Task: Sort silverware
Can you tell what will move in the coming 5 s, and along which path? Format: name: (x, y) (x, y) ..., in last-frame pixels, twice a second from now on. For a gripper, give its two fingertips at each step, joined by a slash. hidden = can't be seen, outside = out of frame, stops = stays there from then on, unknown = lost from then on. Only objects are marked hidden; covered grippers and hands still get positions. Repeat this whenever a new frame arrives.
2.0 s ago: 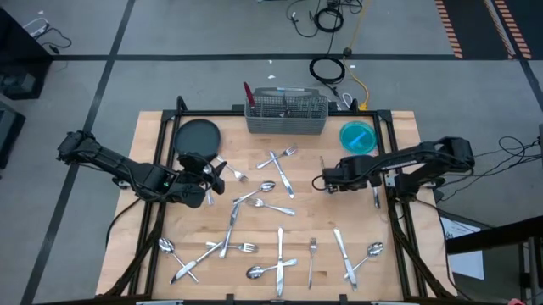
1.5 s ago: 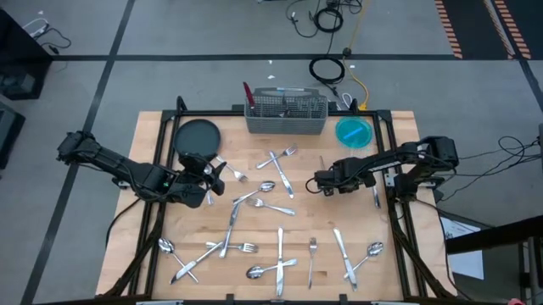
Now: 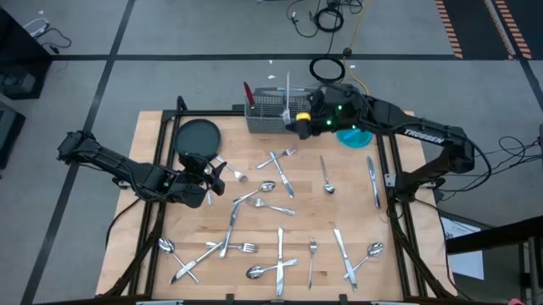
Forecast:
silver fork: (287, 101) (291, 87) (299, 106) (297, 111) (296, 111) hidden hidden hidden hidden hidden hidden
robot's left gripper: (218, 155)/(227, 162) (223, 155)/(232, 162) (230, 143)/(239, 152) (229, 137)/(238, 144) (227, 128)/(236, 134) (225, 121)/(234, 127) (225, 121)/(234, 126) (224, 119)/(233, 124) (223, 117)/(232, 121) stops
robot's right gripper: (285, 124)/(285, 124) (282, 111)/(282, 111) (296, 123)/(296, 123) (290, 121)/(290, 121) (294, 113)/(294, 113) (299, 108)/(299, 108) (293, 116)/(293, 116) (283, 111)/(283, 111) (290, 107)/(290, 107) (293, 104)/(293, 104) (296, 99)/(293, 104)

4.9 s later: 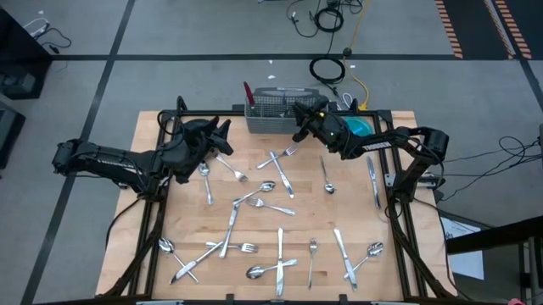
robot's left gripper: (220, 116)/(230, 119) (222, 117)/(232, 121) (237, 127)/(244, 134) (247, 140)/(252, 148) (249, 145)/(253, 153) (250, 149)/(253, 158) (251, 152)/(253, 161) (251, 152)/(253, 161) (250, 153)/(253, 161) (248, 143)/(252, 152) (263, 152)/(266, 162)
robot's right gripper: (295, 101)/(293, 105) (299, 81)/(294, 81) (326, 148)/(329, 144) (339, 211)/(345, 206) (341, 259)/(348, 253) (339, 262)/(349, 254) (339, 263)/(352, 255) (340, 271)/(353, 263) (346, 273)/(348, 272) (347, 270)/(347, 270) (345, 264)/(345, 264)

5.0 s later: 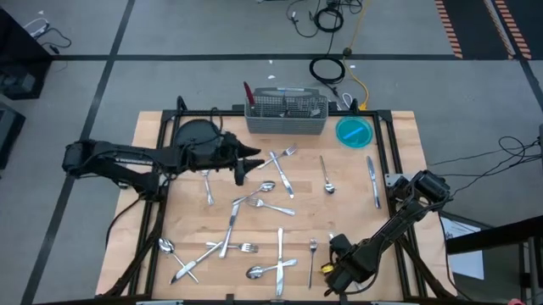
silver table knife: (343, 260) (343, 260) (344, 260) (344, 260) (343, 260) (342, 258) (340, 256) (338, 255) (334, 252) (323, 243) hidden
robot's left gripper: (263, 152)/(266, 162) (288, 175)/(286, 184) (291, 180)/(288, 188) (292, 185)/(290, 193) (292, 184)/(291, 192) (291, 181)/(291, 190) (287, 191)/(283, 204) (295, 191)/(290, 204) (309, 213)/(301, 224) (313, 231)/(304, 241) (315, 234)/(307, 243)
robot's right gripper: (345, 264)/(345, 264) outside/(368, 303) (352, 282)/(365, 275) (352, 283)/(365, 275) (357, 289)/(361, 286) (360, 290)/(360, 290) (361, 284)/(361, 284) (355, 274)/(355, 274) (352, 272)/(352, 272) (344, 263)/(344, 263) (338, 257)/(338, 257)

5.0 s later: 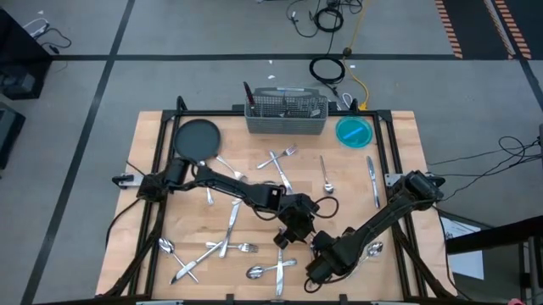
robot's left gripper: (315, 234)/(307, 243) (320, 232)/(312, 242) (321, 232)/(314, 241) (318, 236)/(318, 237) (316, 231)/(314, 233) (314, 232)/(308, 239) (313, 232)/(306, 240) (305, 213)/(303, 221) (304, 215)/(300, 224) (299, 218)/(293, 226) (308, 227)/(302, 235)
robot's right gripper: (338, 257)/(338, 257) (331, 249)/(331, 249) (331, 248)/(331, 248) (329, 245)/(329, 245) (329, 242)/(329, 242) (328, 243)/(328, 243) (328, 244)/(328, 244) (322, 240)/(322, 240) stops

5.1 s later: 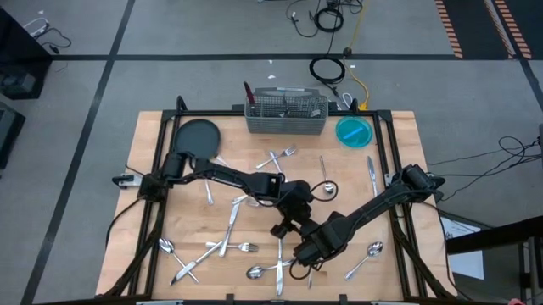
silver fork: (270, 206) (270, 206) (270, 206) (270, 206) (271, 204) (271, 203) (271, 202) (271, 202) (271, 202) (272, 199) (273, 194)
robot's left gripper: (307, 228)/(301, 236) (307, 227)/(301, 235) (299, 211)/(294, 219) (297, 213)/(292, 221) (293, 209)/(287, 216) (302, 209)/(296, 216) (298, 212)/(293, 220) (302, 214)/(296, 221) (301, 217)/(300, 218) (303, 211)/(302, 212) (304, 200)/(304, 202)
robot's right gripper: (324, 241)/(324, 241) (325, 242)/(325, 242) (322, 240)/(322, 240) (322, 238)/(322, 238) (323, 234)/(323, 234) (319, 228)/(319, 228) (318, 228)/(318, 228) (316, 226)/(316, 226) (316, 225)/(316, 225) (313, 227)/(319, 218) (327, 244)/(342, 228)

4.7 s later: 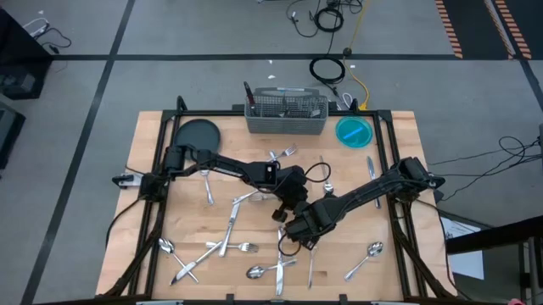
silver table knife: hidden hidden (275, 80) (269, 68) (263, 79) (257, 90) (252, 99) stops
robot's left gripper: (304, 208)/(303, 209) (310, 192)/(310, 193) (307, 100)/(308, 101) (271, 73)/(272, 73) (254, 88)/(254, 89) (256, 93)/(256, 93) (254, 95)/(259, 100) (255, 89)/(260, 97) (230, 102)/(230, 113) (212, 113)/(213, 124) (213, 114)/(214, 124)
robot's right gripper: (313, 232)/(324, 218) (333, 249)/(352, 237) (332, 230)/(353, 225) (330, 223)/(351, 218) (330, 222)/(351, 217) (328, 223)/(349, 219) (328, 224)/(348, 219) (324, 216)/(344, 211) (289, 168)/(307, 160) (277, 156)/(293, 149) (285, 147)/(302, 143)

